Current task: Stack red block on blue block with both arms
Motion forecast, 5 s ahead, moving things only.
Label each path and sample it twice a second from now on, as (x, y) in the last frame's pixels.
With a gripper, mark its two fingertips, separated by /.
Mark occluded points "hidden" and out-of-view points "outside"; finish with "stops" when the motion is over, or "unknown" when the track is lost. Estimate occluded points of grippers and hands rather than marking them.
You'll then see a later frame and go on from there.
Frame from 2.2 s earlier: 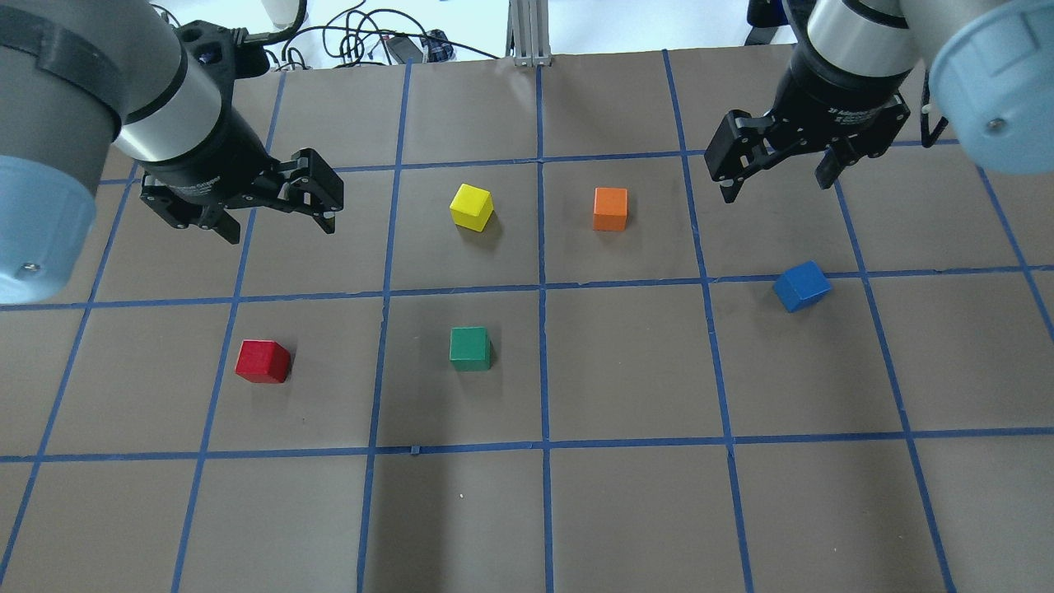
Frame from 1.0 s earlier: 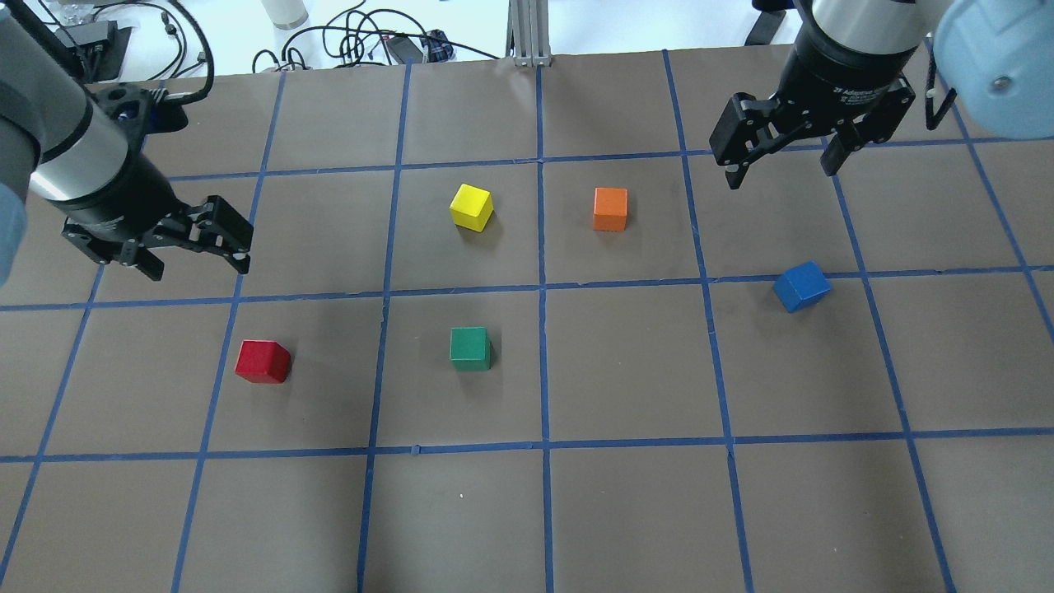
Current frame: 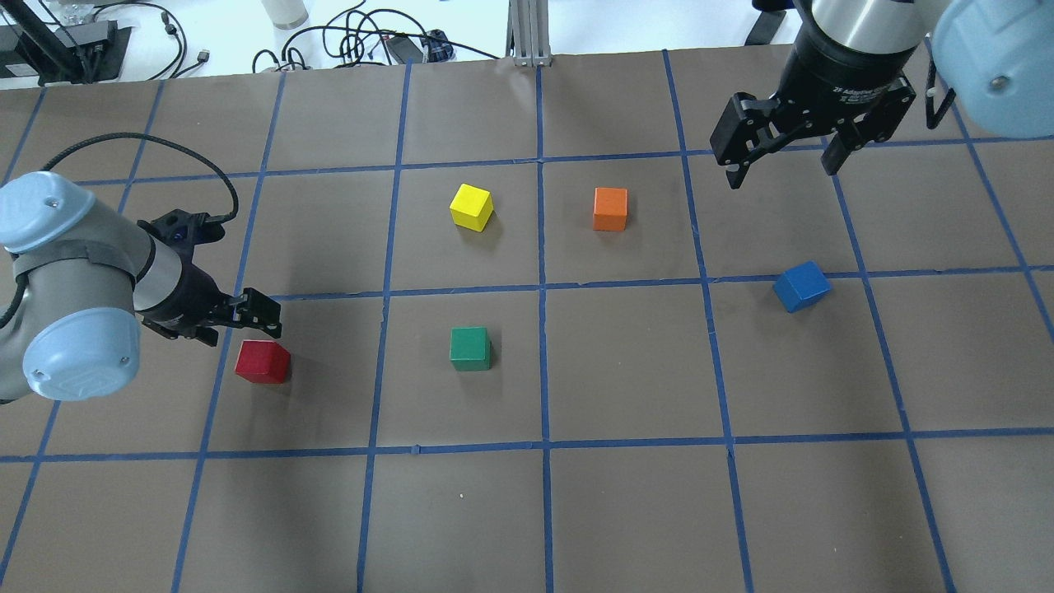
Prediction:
red block: (262, 361) (262, 361) (255, 360) (283, 314) (352, 247) (471, 237) (524, 265) (563, 301) (588, 323) stops
robot's left gripper: (220, 341)/(279, 333) (224, 356)/(281, 351) (228, 371)/(276, 368) (238, 329)/(273, 330) (338, 250)/(375, 250) (483, 244)/(520, 241) (551, 286)/(586, 283) (566, 321)/(602, 320) (529, 283)/(592, 277) (392, 208)/(464, 201) (232, 174)/(315, 167)
robot's right gripper: (737, 178)/(823, 167) (737, 177)/(823, 167) (737, 178)/(824, 168) (737, 179)/(824, 168) (738, 178)/(824, 168) (742, 177)/(828, 167) (745, 177)/(832, 167) (746, 178)/(833, 169) (743, 181)/(831, 172) (712, 209)/(796, 214) (631, 267)/(705, 271)

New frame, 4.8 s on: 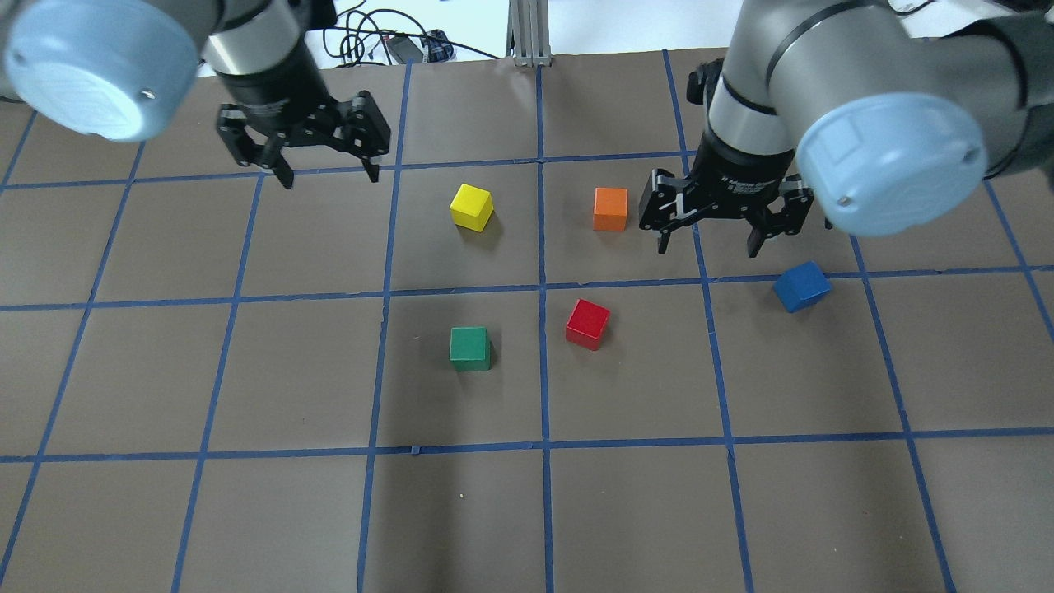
red block: (588, 323) (588, 323) (588, 323) (588, 323) (588, 323) (596, 315) (605, 306) (714, 284) (830, 273) (834, 267) (824, 266)
robot's left gripper: (296, 183)/(374, 176) (217, 193)/(300, 186) (241, 230)/(320, 224) (248, 240)/(326, 234) (261, 250)/(337, 246) (269, 245)/(343, 241) stops
robot's right gripper: (671, 240)/(751, 245) (598, 288)/(667, 295) (576, 305)/(639, 317) (569, 301)/(626, 317) (567, 306)/(622, 324) (578, 308)/(613, 320) (597, 293)/(631, 302) (698, 278)/(738, 276) (815, 270)/(853, 262) (819, 265)/(855, 255) (809, 263)/(843, 251)

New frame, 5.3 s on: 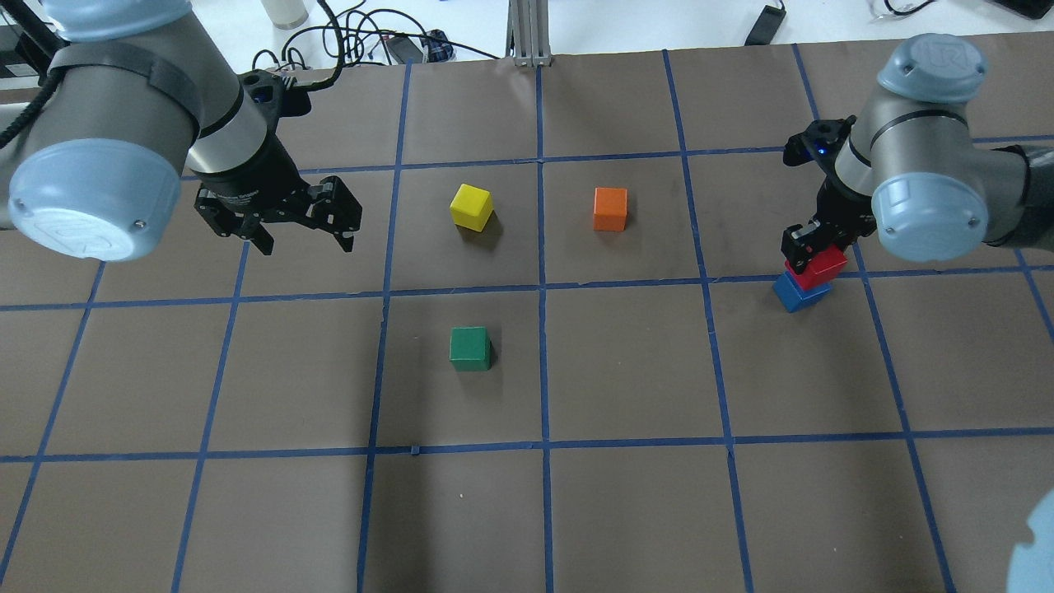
robot's left gripper: (274, 249)/(347, 245) (274, 249)/(347, 245) (274, 249)/(348, 246) (274, 249)/(348, 246) (275, 249)/(348, 246) (276, 249)/(349, 245) (276, 249)/(349, 245) (276, 248)/(349, 244) (274, 246)/(348, 241) (270, 240)/(345, 236) (279, 212)/(356, 208)
robot's right gripper: (802, 264)/(835, 253) (800, 268)/(833, 256) (800, 267)/(833, 255) (800, 265)/(832, 253) (801, 266)/(833, 254) (800, 271)/(834, 258) (801, 270)/(853, 251) (820, 218)/(888, 198) (743, 185)/(826, 175) (712, 191)/(796, 182) (686, 177)/(769, 177)

